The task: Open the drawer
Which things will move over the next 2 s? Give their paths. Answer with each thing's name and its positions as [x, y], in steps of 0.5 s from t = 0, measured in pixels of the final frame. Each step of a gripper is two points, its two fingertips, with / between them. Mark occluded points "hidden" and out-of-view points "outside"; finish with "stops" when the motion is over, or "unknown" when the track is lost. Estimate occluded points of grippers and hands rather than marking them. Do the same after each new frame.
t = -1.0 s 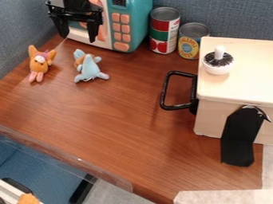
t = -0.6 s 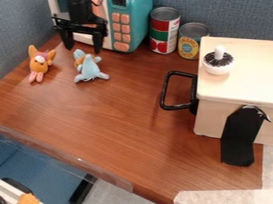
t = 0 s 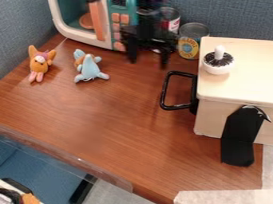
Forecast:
wooden drawer with red front: [230, 91] [230, 91] [230, 91] [205, 90] [175, 88]
black robot gripper: [133, 63]/[164, 69] [144, 83]/[173, 87] [152, 97]/[169, 99] [135, 95]/[145, 96] [108, 94]/[116, 95]

